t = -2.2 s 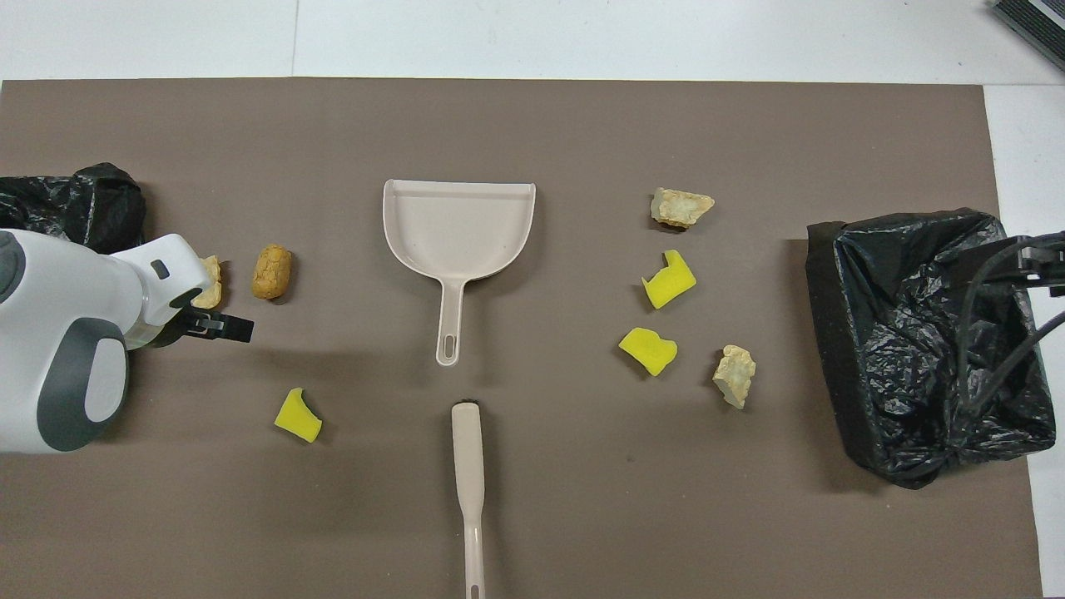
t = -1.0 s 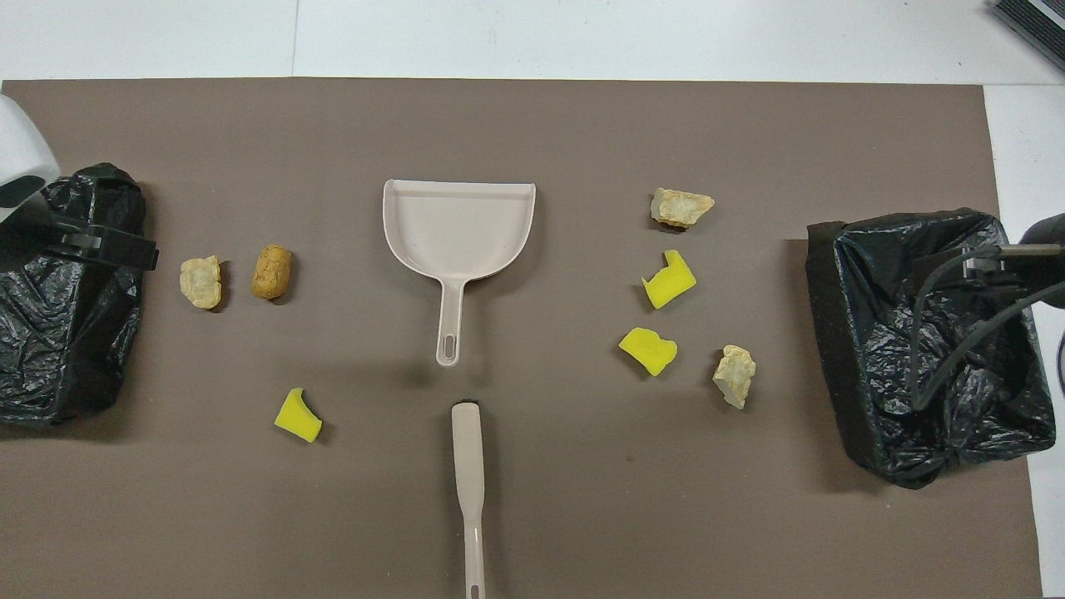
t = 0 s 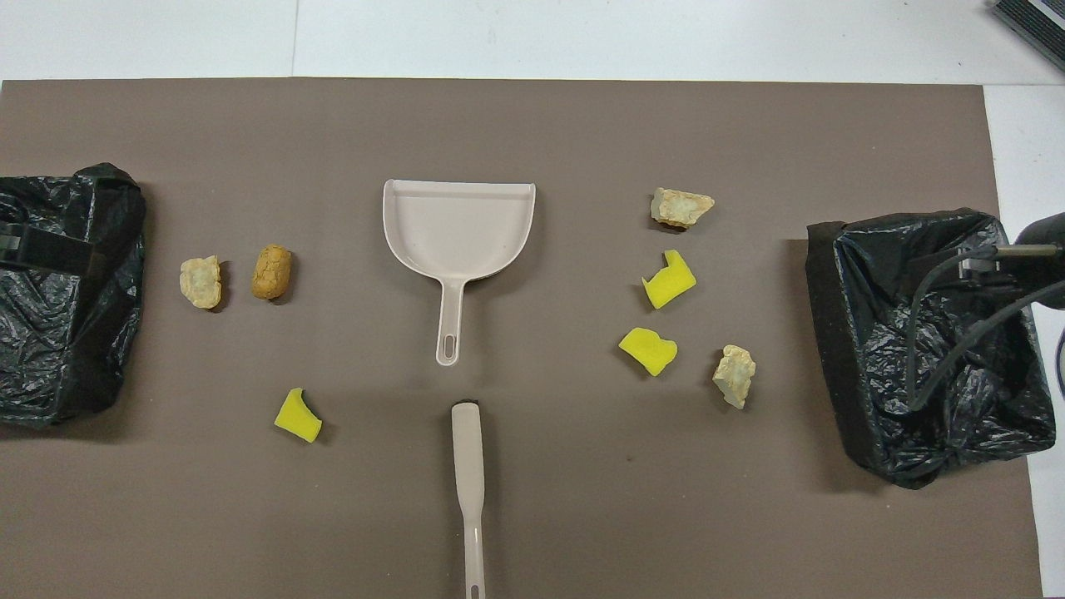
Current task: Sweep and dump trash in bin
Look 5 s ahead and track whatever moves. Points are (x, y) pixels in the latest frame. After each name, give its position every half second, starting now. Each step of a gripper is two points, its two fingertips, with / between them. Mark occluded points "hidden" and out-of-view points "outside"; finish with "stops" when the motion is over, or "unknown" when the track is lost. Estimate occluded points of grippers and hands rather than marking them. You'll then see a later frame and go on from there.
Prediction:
beige hand brush: (471, 503) (471, 503) (471, 503) (471, 503) (471, 503) (471, 503) (471, 503) (471, 503) (471, 503) (452, 496) (321, 438)
robot's left gripper: (91, 265)/outside (86, 265)/outside (87, 265)/outside (87, 265)/outside (130, 283)/(37, 270) (340, 387)/(259, 374) (479, 483)/(407, 473) (519, 559)/(455, 548) (506, 569)/(454, 562) (467, 569)/(448, 569) (337, 508)/(316, 511)
robot's right gripper: (994, 290)/(908, 286) (994, 290)/(908, 286) (993, 291)/(907, 287) (992, 293)/(907, 289) (992, 297)/(907, 293) (992, 302)/(906, 298) (922, 319)/(841, 323) (803, 328)/(728, 318) (693, 312)/(620, 301) (622, 329)/(555, 311) (561, 325)/(497, 303)

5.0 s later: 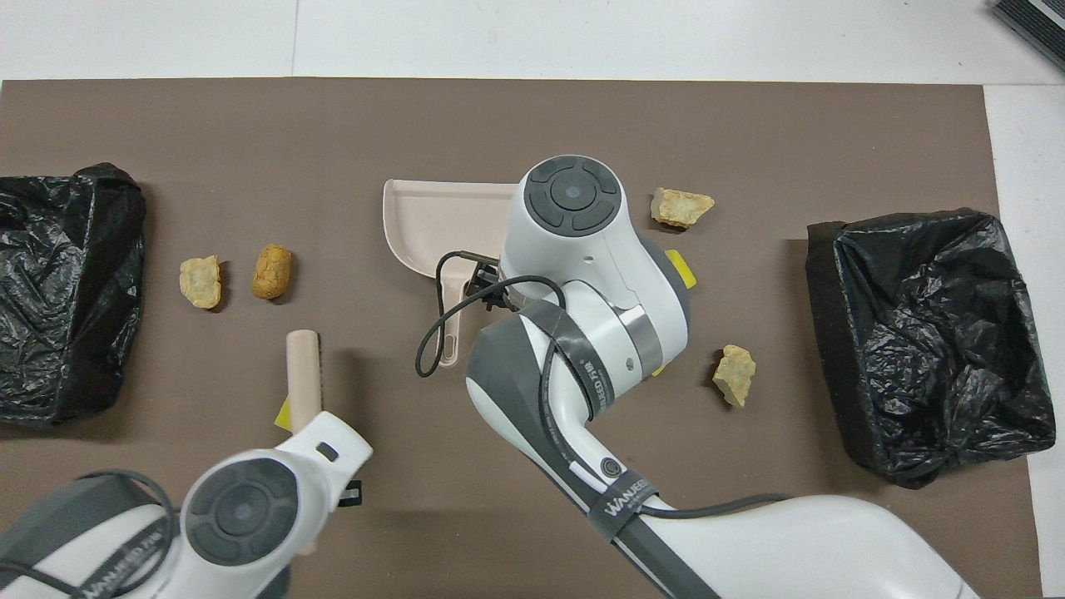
beige dustpan: (458, 258) (458, 258) (458, 258) (458, 258) (462, 258) (487, 254) (504, 245) (506, 242) (516, 240) (524, 268) (531, 306)
beige hand brush: (308, 433) (215, 346) (149, 286) (167, 297) (219, 321) (239, 364) (222, 413) (233, 418) (211, 428) (234, 431) (277, 430)
brown potato-shaped nugget: (271, 271) (271, 271) (271, 271) (274, 273) (286, 282) (321, 310) stops
orange-striped bread piece: (201, 281) (201, 281) (201, 281) (212, 285) (245, 301) (278, 343) hidden hidden (241, 379) (258, 364) (280, 343)
robot's left gripper: (321, 496)/(299, 499) (176, 386)/(155, 385) (141, 344)/(120, 341) (146, 346)/(127, 341) (201, 376)/(183, 368) (213, 420)/(194, 411) (209, 474)/(187, 471) (245, 471)/(224, 475) (229, 477)/(208, 483) (211, 513)/(190, 522) (309, 482)/(290, 491)
robot's right gripper: (558, 324)/(494, 303) (509, 329)/(446, 315) (493, 330)/(435, 318) (490, 323)/(443, 315) (480, 320)/(454, 316) (484, 312)/(461, 309) (521, 288)/(499, 289) (546, 287)/(525, 294) (571, 275)/(555, 290) (604, 278)/(594, 299) (601, 294)/(600, 317)

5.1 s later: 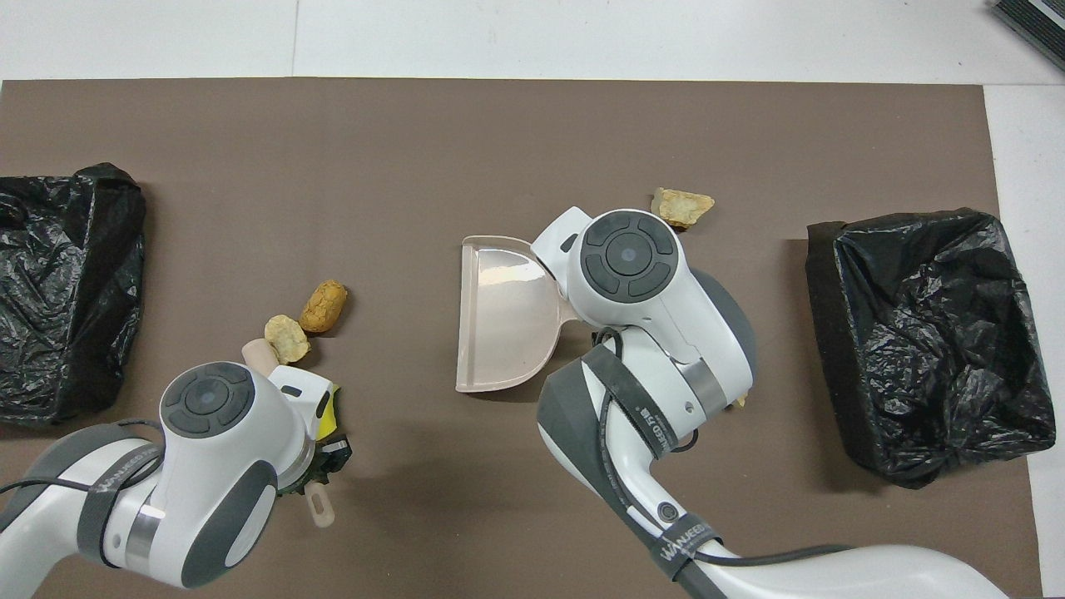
beige dustpan: (532, 316) (516, 319) (500, 316) (498, 314) (498, 315) (498, 318) (501, 323) (501, 325) (507, 334) (521, 330) (558, 306)
beige hand brush: (288, 429) (312, 408) (348, 394) (430, 388) (462, 361) (382, 276) (318, 264) (325, 327) (407, 377) (375, 396) (369, 445)
brown potato-shaped nugget: (323, 306) (361, 280) (386, 263) (391, 261) (391, 261) (391, 261) (393, 262) (408, 270) (462, 286) (476, 285) (505, 264)
orange-striped bread piece: (286, 338) (333, 315) (391, 300) (469, 279) (485, 270) (489, 275) (493, 280) (493, 283) (507, 298) (523, 294) (555, 266)
yellow sponge scrap: (321, 414) (347, 399) (385, 393) hidden (472, 358) (481, 348) (484, 353) (484, 356) (492, 367) (505, 359) (542, 336)
robot's left gripper: (321, 475)/(302, 484) (329, 455)/(309, 459) (348, 447)/(329, 445) (420, 445)/(402, 440) (458, 428)/(439, 422) (379, 339)/(360, 335) (300, 322)/(282, 315) (303, 379)/(288, 370) (377, 431)/(361, 420) (348, 458)/(328, 449) (366, 506)/(346, 503)
robot's right gripper: (600, 296)/(600, 319) (588, 303)/(588, 325) (572, 301)/(571, 323) (570, 304)/(569, 325) (571, 304)/(570, 326) (574, 308)/(573, 329) (578, 314)/(577, 335) (578, 315)/(577, 337) (586, 326)/(585, 347) (597, 321)/(596, 342) (642, 280)/(644, 302)

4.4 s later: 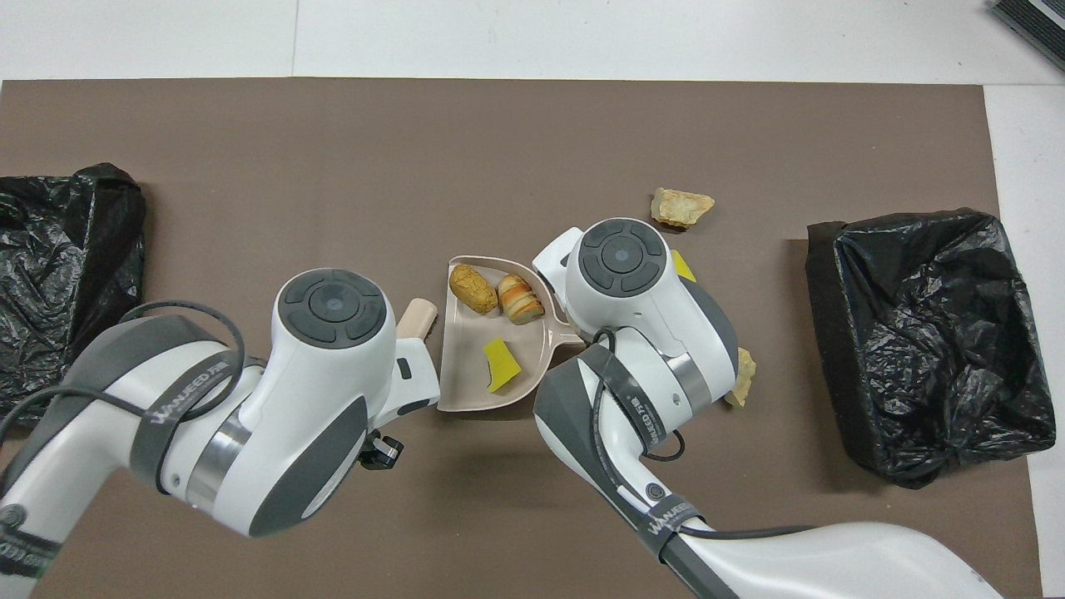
beige dustpan: (516, 333) (550, 310) (653, 283) (834, 284) (966, 307) (1023, 335) (1034, 338) (1062, 326) (1063, 314) (1062, 303) (1051, 306)
beige hand brush: (376, 389) (365, 438) (439, 482) (478, 524) (486, 533) stops
brown potato-shaped nugget: (473, 288) (497, 268) (597, 237) (758, 232) (888, 259) (908, 298) (886, 346) stops
orange-striped bread piece: (519, 298) (547, 270) (648, 240) (811, 237) (942, 259) (968, 288) (907, 305) stops
yellow sponge scrap: (501, 363) (533, 340) (642, 315) (810, 317) (948, 340) (996, 364) (1001, 363) (1028, 349) (1025, 333) (1014, 319) (978, 319)
robot's left gripper: (351, 455)/(332, 446) (360, 497)/(340, 494) (444, 544)/(424, 542) (495, 596)/(476, 597) (498, 597)/outside (509, 587)/(456, 590) (455, 475)/(386, 472) (298, 352)/(223, 339) (139, 294)/(51, 278) (88, 284)/outside (90, 283)/outside
robot's right gripper: (595, 322)/(594, 343) (628, 289)/(629, 311) (754, 252)/(758, 275) (935, 242)/(941, 269) outside outside outside outside outside outside outside

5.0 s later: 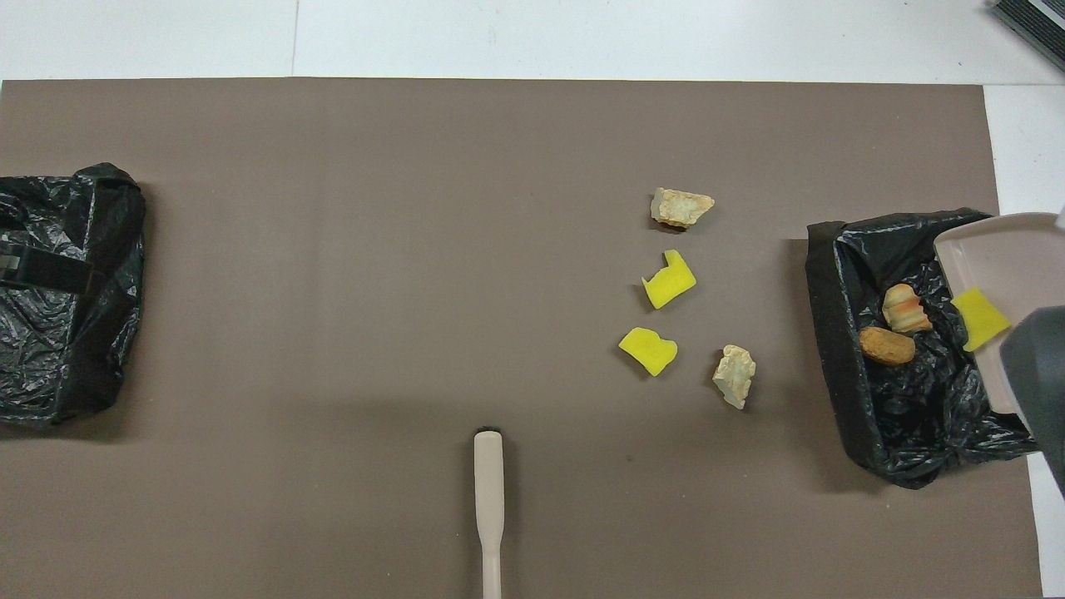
beige dustpan: (1052, 306) (1039, 302) (981, 293) (836, 278) (661, 259) (562, 244) (492, 236) stops
yellow sponge scrap: (980, 318) (949, 345) (932, 359) hidden (932, 359) stops
robot's left gripper: (90, 283)/outside (90, 286)/outside (89, 286)/outside (90, 286)/outside (90, 286)/outside (90, 286)/outside (90, 286)/outside (90, 286)/outside (90, 286)/outside (96, 286)/(1, 271) (249, 239)/(163, 220)
robot's right gripper: outside outside outside (959, 289)/(948, 316) (735, 313)/(716, 330) (594, 314)/(573, 322) (508, 293)/(487, 296) (525, 275)/(471, 277) (550, 319)/(480, 319) (554, 459)/(484, 466) (527, 550)/(461, 555)

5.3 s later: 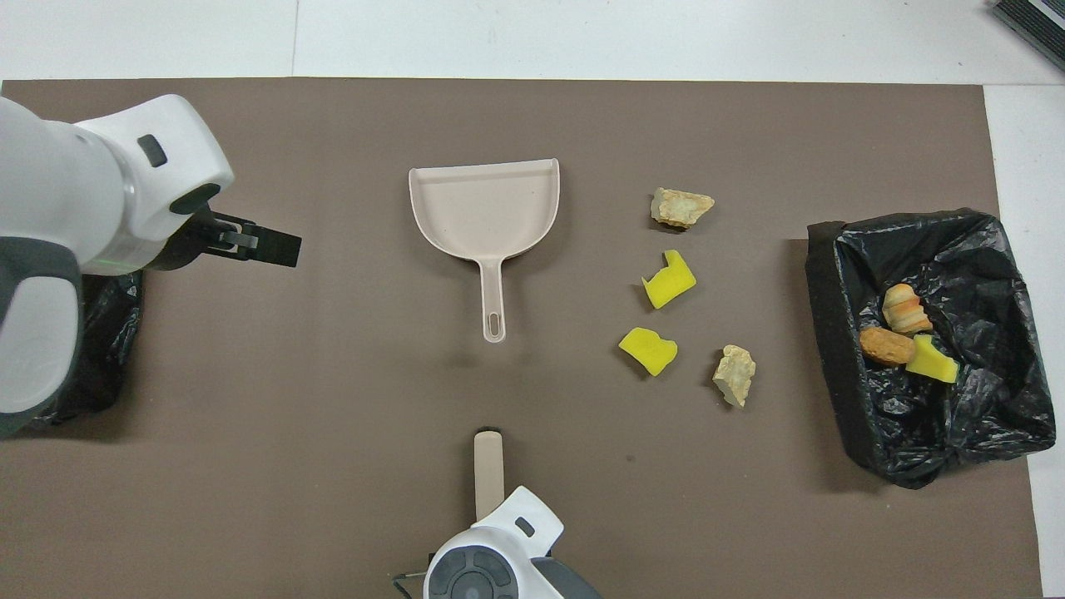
beige dustpan: (486, 236) (486, 236) (486, 236) (484, 238) (484, 230) (451, 247) (445, 277) (465, 298) (481, 320) (475, 333) (469, 334)
beige hand brush: (489, 527) (489, 527) (489, 527) (504, 532) (544, 512) (608, 464) (692, 388) (745, 295) (738, 240) (661, 279) (589, 313)
pale bread chunk: (681, 208) (681, 208) (681, 208) (681, 208) (681, 208) (681, 208) (681, 208) (681, 208) (669, 211) (614, 229) (548, 263)
robot's left gripper: (292, 251)/(208, 232) (456, 280)/(386, 270) (514, 292)/(453, 284) (502, 285)/(466, 280) (476, 278)/(454, 271) (397, 295)/(382, 278) (374, 308)/(366, 287) (403, 318)/(397, 297) (419, 348)/(415, 327) (414, 359)/(410, 337) (404, 357)/(399, 335)
robot's right gripper: (522, 552)/(468, 555) (513, 562)/(468, 564) (506, 578)/(472, 580) (514, 583)/(497, 584) (549, 561)/(531, 562) (619, 514)/(600, 515) (709, 433)/(691, 436) (776, 313)/(759, 320) (767, 259)/(753, 268) (686, 302)/(671, 308) (601, 358)/(584, 362)

